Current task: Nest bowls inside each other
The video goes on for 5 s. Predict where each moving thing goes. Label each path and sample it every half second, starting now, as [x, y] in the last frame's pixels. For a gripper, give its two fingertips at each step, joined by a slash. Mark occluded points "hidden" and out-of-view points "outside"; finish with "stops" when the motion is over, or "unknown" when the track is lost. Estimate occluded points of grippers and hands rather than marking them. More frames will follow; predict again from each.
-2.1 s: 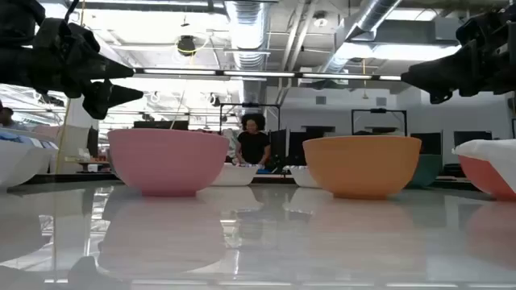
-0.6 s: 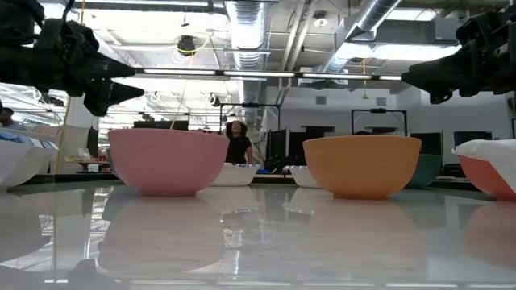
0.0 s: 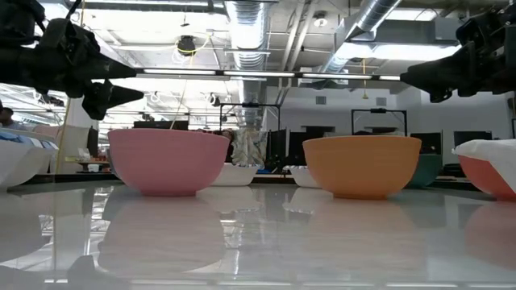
white paper bowl with blue pattern: [506, 161] [506, 161] [506, 161] [506, 161] [506, 161] [506, 161] [506, 161] [506, 161] [506, 161] [506, 161] [500, 147]
robot's left gripper: [140, 94]/[135, 74] [140, 96]/[135, 74] [140, 95]/[136, 75] [134, 44]/[121, 11] [103, 35]/outside [56, 51]/[35, 12] [22, 80]/outside [17, 95]/outside outside outside outside
robot's right gripper: [405, 76]/[398, 82] [405, 71]/[399, 83] [405, 72]/[399, 83] [411, 16]/[403, 31] outside [391, 20]/[381, 40] [388, 43]/[376, 63] [426, 57]/[410, 79] [507, 63]/[482, 92] outside/[509, 137] outside

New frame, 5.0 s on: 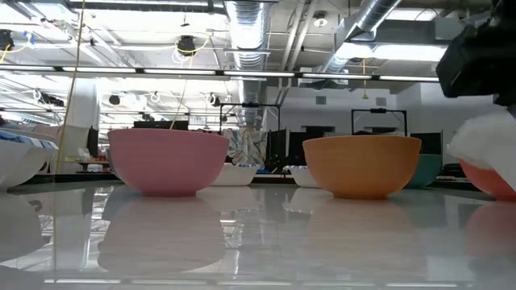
white paper bowl with blue pattern: [6, 164] [6, 164] [6, 164] [6, 164] [10, 164] [13, 168] stops
white paper bowl with blue pattern: [500, 147] [427, 50] [193, 29] [52, 13] [36, 98] [32, 110] [29, 121] [26, 132] stops
robot's left gripper: outside outside outside outside outside outside outside outside [91, 34]/[79, 0] [21, 36]/outside outside
robot's right gripper: outside [404, 60]/[404, 61] [220, 30]/[220, 30] outside [26, 73]/[27, 74] [9, 49]/[23, 78] [19, 34]/[38, 84] [79, 37]/[92, 96] outside/[170, 25] outside outside

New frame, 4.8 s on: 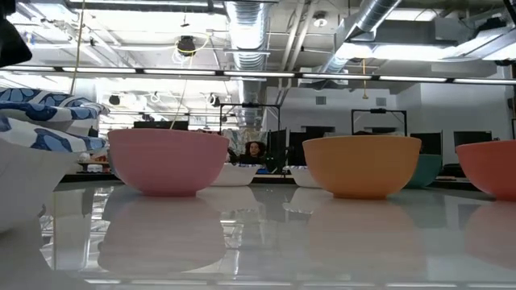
white paper bowl with blue pattern: [26, 134] [26, 134] [26, 134] [26, 134] [23, 142] [21, 148] stops
robot's left gripper: outside outside outside outside outside outside outside outside [106, 8]/outside stops
robot's right gripper: outside outside outside outside outside [239, 8]/[245, 17] [232, 83]/[246, 87] [228, 114]/[241, 119] [244, 145]/[258, 147] [250, 159]/[259, 157] [237, 156]/[233, 148]

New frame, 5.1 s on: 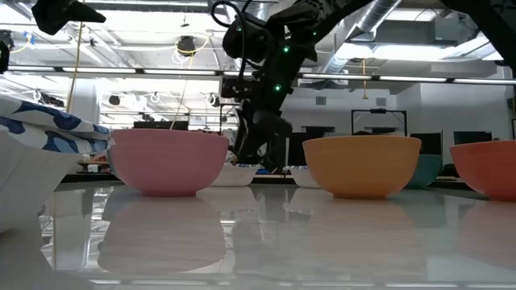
white paper bowl with blue pattern: [14, 171] [14, 171] [14, 171] [14, 171] [14, 171] [14, 171] [14, 171] [14, 171] [17, 167] [24, 172] [26, 174]
white paper bowl with blue pattern: [21, 148] [21, 148] [21, 148] [21, 148] [21, 148] [21, 148] [21, 148] [21, 148] [22, 146] [29, 153] [31, 155]
white paper bowl with blue pattern: [228, 175] [228, 175] [226, 173] [231, 158] [184, 101] [127, 44] [75, 7] [50, 31] [48, 59] [47, 64] [40, 71]
robot's right gripper: [237, 157]/[234, 149] [238, 164]/[236, 156] [243, 174]/[242, 168] [242, 154]/[242, 154] [229, 98]/[229, 97] [191, 23]/[191, 23] outside [103, 15]/[103, 13] [118, 77]/[117, 76] [120, 81]/[111, 69] [123, 85]/[104, 60]

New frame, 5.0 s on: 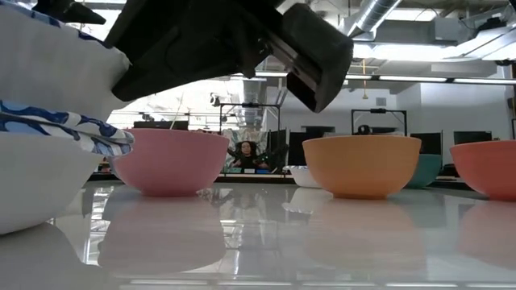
white paper bowl with blue pattern: [40, 71] [39, 127] stops
white paper bowl with blue pattern: [315, 176] [315, 176] [315, 176] [315, 176] [315, 176] [317, 175] [316, 175] [306, 153] [265, 105] [200, 61] [123, 32]
robot's right gripper: [123, 85]/[104, 60] [143, 83]/[115, 46] [276, 76]/[276, 65] [357, 102]/[370, 96] [363, 141]/[381, 145] [353, 171]/[371, 173] [349, 185]/[359, 186] [340, 153]/[340, 153] [301, 105]/[301, 105] [225, 59]/[225, 59] [135, 18]/[135, 18]

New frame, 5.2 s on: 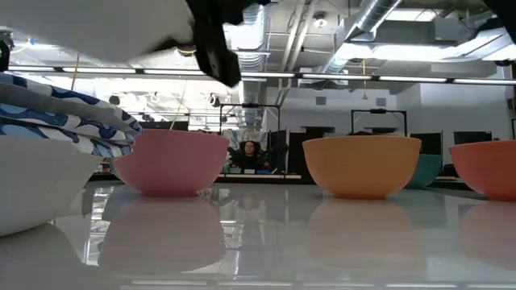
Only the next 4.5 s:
white paper bowl with blue pattern: [93, 20] [77, 34] [60, 48] [54, 47] [46, 54] [53, 89] [44, 76] [44, 103] stops
robot's left gripper: [105, 11]/outside [105, 11]/outside [105, 12]/outside [105, 12]/outside [105, 12]/outside [105, 12]/outside [104, 13]/outside [105, 18]/outside [120, 69]/[130, 62] [146, 88]/[154, 85]
robot's right gripper: [124, 38]/[124, 39] [104, 50]/[105, 51] [98, 67]/[99, 68] [94, 62]/[96, 67] [78, 89]/[81, 95] [76, 89]/[86, 104] [58, 31]/[82, 75] [142, 46]/[154, 63] outside outside

